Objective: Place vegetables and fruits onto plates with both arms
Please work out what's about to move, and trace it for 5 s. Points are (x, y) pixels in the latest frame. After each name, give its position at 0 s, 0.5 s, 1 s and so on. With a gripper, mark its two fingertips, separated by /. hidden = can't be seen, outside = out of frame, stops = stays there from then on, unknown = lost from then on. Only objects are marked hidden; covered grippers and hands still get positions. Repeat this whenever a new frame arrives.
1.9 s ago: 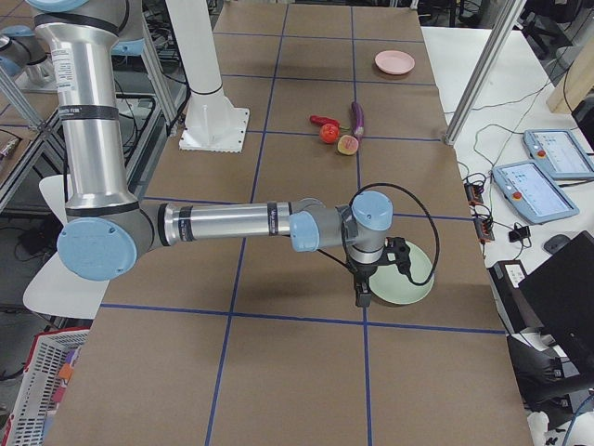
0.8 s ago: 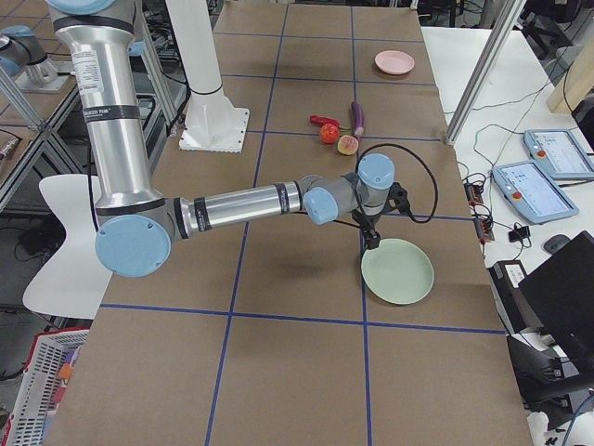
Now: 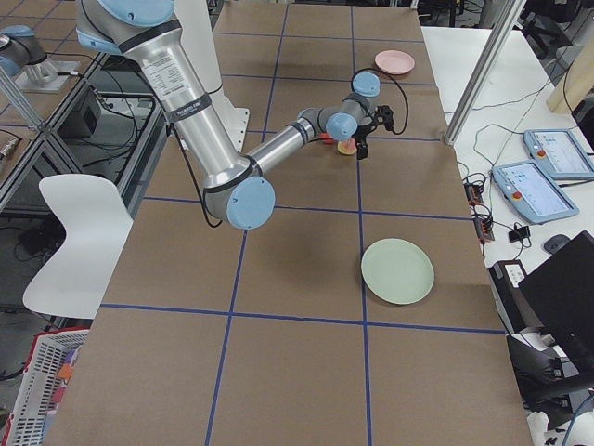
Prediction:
yellow-pink peach: (348, 145) (348, 145) (348, 145) (348, 145) (354, 148) (364, 152) (373, 188) (382, 226) (391, 264) (396, 270) (400, 272)
robot's right gripper: (355, 138)/(360, 158) (354, 127)/(357, 143) (348, 131)/(352, 147) (346, 138)/(349, 152) (346, 141)/(349, 153) (358, 145)/(363, 158) (376, 177)/(386, 192) (383, 230)/(398, 248) (384, 255)/(400, 274) (390, 237)/(407, 260) (389, 180)/(405, 200)

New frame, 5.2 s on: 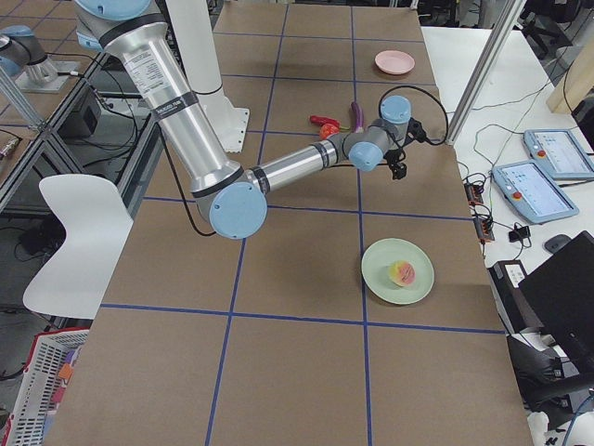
yellow-pink peach: (402, 273) (398, 284) stops
red pomegranate: (329, 133) (329, 133) (329, 133) (329, 133) (329, 133) (334, 130) (338, 127) (358, 152) (383, 195) (388, 239) (390, 257)
robot's right gripper: (380, 159)/(395, 178) (361, 132)/(372, 148) (343, 125)/(353, 139) (333, 125)/(342, 137) (327, 124)/(337, 136) (322, 127)/(331, 139) (327, 123)/(335, 133) (358, 138)/(364, 152) (380, 191)/(388, 206) (382, 244)/(393, 261) (387, 245)/(398, 270)

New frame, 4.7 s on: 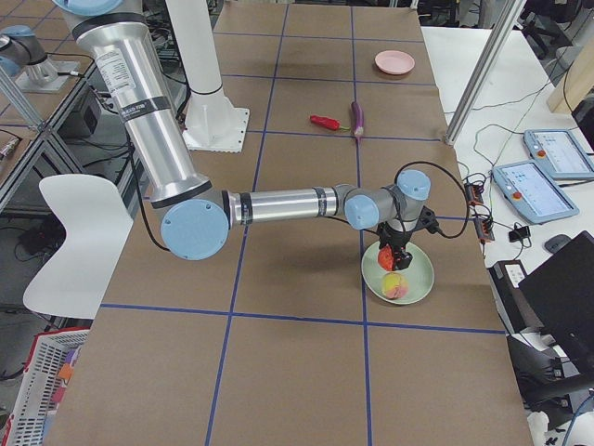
robot's left gripper: outside/(331, 3) outside/(331, 3) outside/(332, 3) outside/(347, 2) (362, 8)/(360, 13) (363, 39)/(356, 43) (365, 68)/(354, 72) (369, 86)/(354, 91) (371, 104)/(354, 109) (373, 106)/(356, 111) (369, 109)/(355, 114)
robot's right gripper: (383, 249)/(394, 268) (387, 248)/(395, 275) (363, 265)/(368, 295) (340, 276)/(344, 307) (339, 275)/(344, 307) (340, 274)/(344, 306) stops

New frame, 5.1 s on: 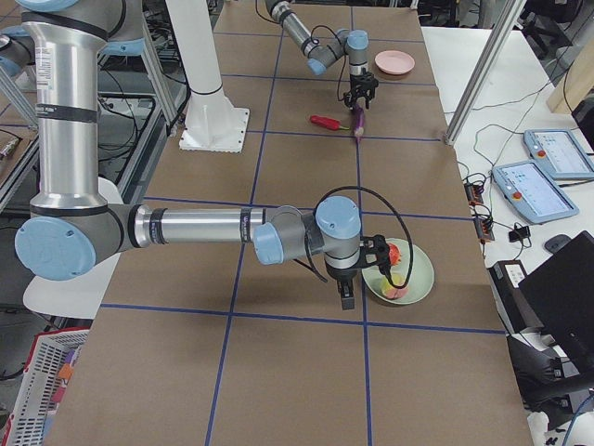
purple eggplant: (357, 120) (366, 107) (377, 90) (388, 69) (399, 48) (398, 55) stops
robot's left gripper: (368, 109)/(355, 113) (368, 96)/(361, 99) (372, 72)/(368, 76) (379, 41)/(379, 45) (385, 44)/(386, 47) (385, 44)/(388, 50) (386, 43)/(387, 49) (369, 78)/(369, 83) (348, 110)/(348, 121) (341, 119)/(339, 131) (340, 119)/(338, 130)

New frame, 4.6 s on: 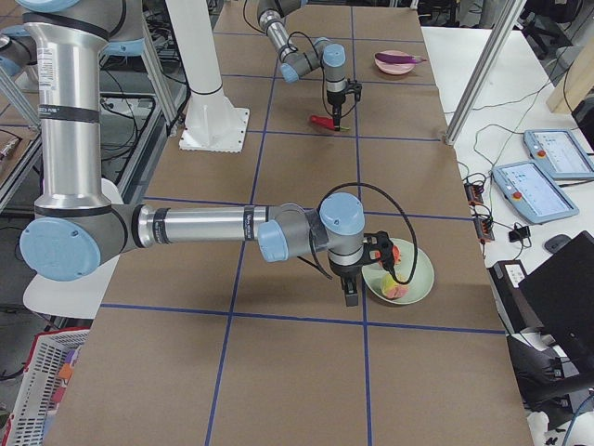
red chili pepper: (327, 123) (326, 121) (325, 119) (330, 111) (351, 89) (372, 66) (388, 51) (389, 58) (389, 63) stops
robot's left gripper: (341, 119)/(340, 131) (339, 119)/(338, 130) (335, 120)/(334, 129) (334, 116)/(333, 122) (363, 93)/(362, 98) (390, 61)/(389, 66) (397, 49)/(395, 54) (400, 40)/(396, 52) (384, 24)/(381, 34) (356, 4)/(352, 11) outside/(338, 1)

